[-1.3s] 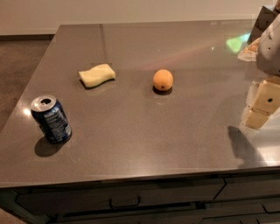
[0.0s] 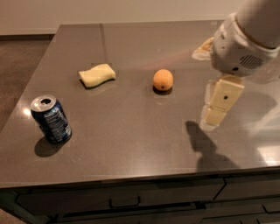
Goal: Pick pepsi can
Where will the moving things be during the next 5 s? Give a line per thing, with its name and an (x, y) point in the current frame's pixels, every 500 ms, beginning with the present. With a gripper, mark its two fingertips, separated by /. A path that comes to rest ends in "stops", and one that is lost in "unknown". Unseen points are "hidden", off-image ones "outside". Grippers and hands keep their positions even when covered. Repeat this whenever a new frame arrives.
blue pepsi can: (52, 119) (52, 119) (52, 119) (52, 119) (52, 119) (52, 119) (52, 119) (52, 119) (51, 117) (50, 113) (46, 109)
robot gripper: (206, 128)/(193, 56) (182, 138)/(161, 66) (159, 152)/(132, 78) (134, 163)/(108, 88) (108, 158)/(98, 89) (86, 150)/(91, 89) (75, 147)/(88, 90) (65, 146)/(80, 91) (55, 138)/(70, 96) (49, 127)/(62, 101) (44, 121)/(57, 101)

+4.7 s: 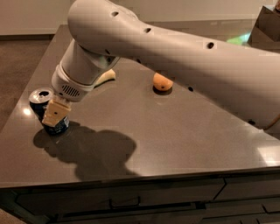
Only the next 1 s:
blue pepsi can: (49, 112) (45, 107) (39, 101)
robot gripper: (47, 123)/(60, 103) (42, 119)/(55, 99) (37, 113)/(49, 92)

